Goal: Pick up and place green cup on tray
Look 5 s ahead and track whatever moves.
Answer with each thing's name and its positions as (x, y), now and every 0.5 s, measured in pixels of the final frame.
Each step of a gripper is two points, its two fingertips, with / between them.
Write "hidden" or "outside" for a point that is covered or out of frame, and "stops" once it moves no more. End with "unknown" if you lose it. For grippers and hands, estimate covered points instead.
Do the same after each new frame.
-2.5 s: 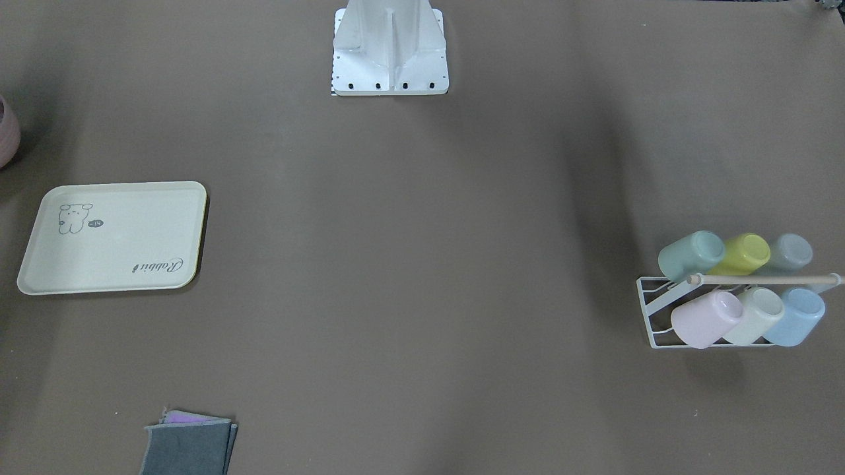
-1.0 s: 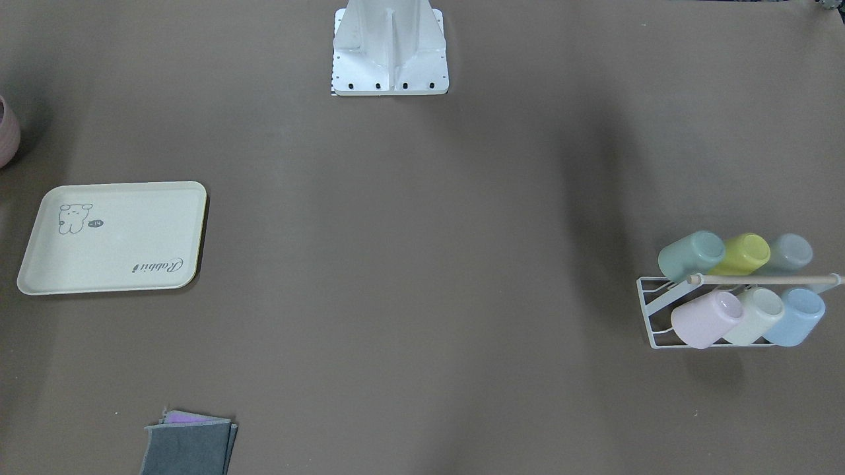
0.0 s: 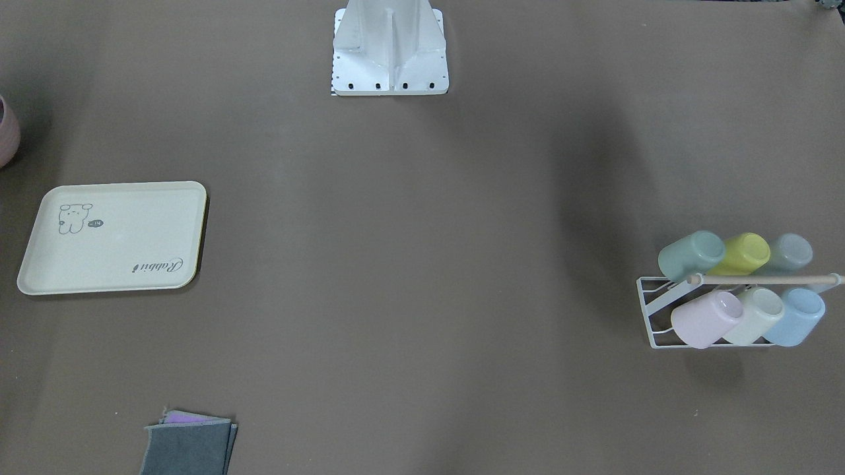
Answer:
robot's left gripper: outside outside/(812, 173) (793, 204)/(730, 178) (770, 185)/(722, 158) (707, 174)/(686, 155) (683, 164)/(691, 152) (656, 190)/(687, 178) (649, 225)/(683, 211) (654, 231)/(694, 216) (651, 245)/(691, 229) (661, 255)/(700, 238)
robot's right gripper: outside outside outside outside (11, 262)/outside (47, 265)/(8, 270) (34, 241)/outside (45, 241)/(12, 243) (46, 242)/(27, 244) (35, 243)/(31, 244) (35, 245)/(30, 246)

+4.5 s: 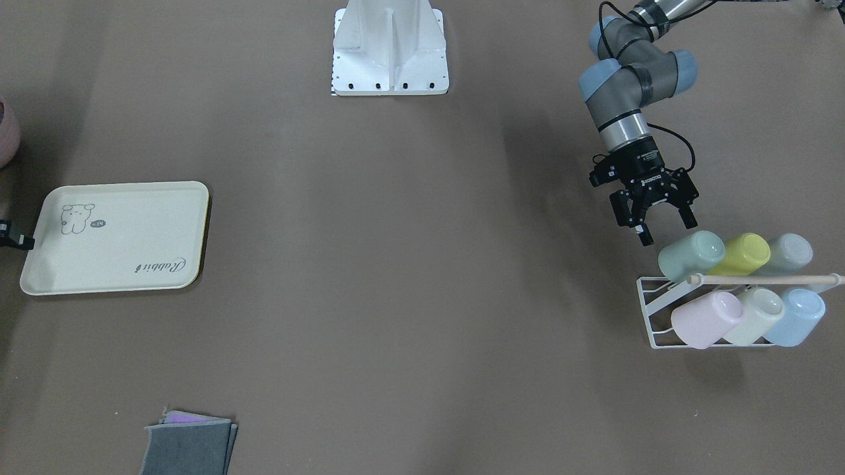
green cup: (691, 256) (691, 256) (691, 256) (692, 255) (693, 255) (694, 255) (698, 255) (701, 256) (705, 249) (708, 230) (710, 207)
white rabbit-print tray: (116, 237) (116, 237) (118, 238) (124, 241) (130, 244) (146, 251) (180, 268) (215, 285) (272, 289) (324, 280) (374, 268)
robot's left gripper: (651, 245)/(691, 229) (661, 255)/(700, 238) (664, 263)/(703, 244) (665, 268)/(704, 249) (668, 270)/(707, 251) (674, 272)/(711, 253) (676, 276)/(706, 261) (684, 276)/(714, 262) (690, 265)/(722, 252) (713, 240)/(746, 227) (715, 208)/(744, 206)
robot's right gripper: (35, 243)/(31, 244) (35, 245)/(30, 246) (40, 245)/(32, 246) (42, 244)/(36, 245) (44, 245)/(42, 245) (57, 260)/(55, 261) (85, 280)/(83, 281) (122, 298)/(120, 298) (180, 300)/(177, 301) (251, 288)/(249, 289) (299, 275)/(297, 275)

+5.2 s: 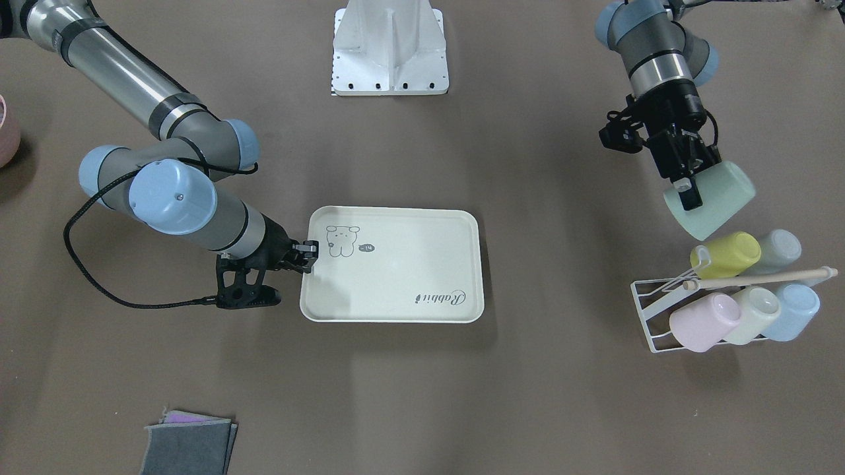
green cup: (710, 199) (621, 210) (526, 198) (481, 184) (449, 175) (428, 189) (416, 204) (404, 219) (393, 232) (393, 225) (395, 219)
white rabbit-print tray: (392, 264) (401, 251) (400, 241) stops
robot's left gripper: (695, 209)/(718, 212) (618, 213)/(609, 226) (530, 213)/(503, 209) (490, 193)/(461, 179) (457, 193)/(431, 171) (434, 208)/(410, 184) (418, 236)/(394, 213) (411, 249)/(387, 226) (402, 246)/(379, 223) (402, 236)/(380, 213) (402, 235)/(379, 211)
robot's right gripper: (309, 271)/(307, 271) (321, 259)/(318, 259) (323, 250)/(320, 251) (322, 244)/(319, 244) (332, 241)/(309, 245) (328, 243)/(285, 249) (287, 263)/(242, 265) (243, 287)/(196, 285) (184, 305)/(131, 303) (128, 295)/(70, 296) (70, 278)/(8, 283)

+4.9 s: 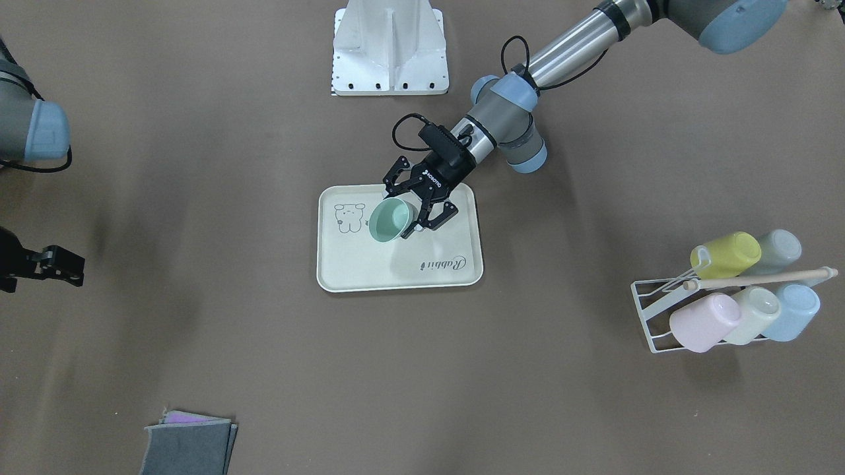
robot's left gripper: (402, 235)/(379, 211) (408, 236)/(379, 206) (405, 232)/(375, 200) (393, 215)/(361, 180) (422, 240)/(379, 206) (495, 275)/(439, 247) (642, 269)/(570, 251) (823, 273)/(744, 262) outside/(840, 235) outside outside
robot's right gripper: (87, 281)/(25, 286) outside outside outside outside outside outside outside outside outside outside

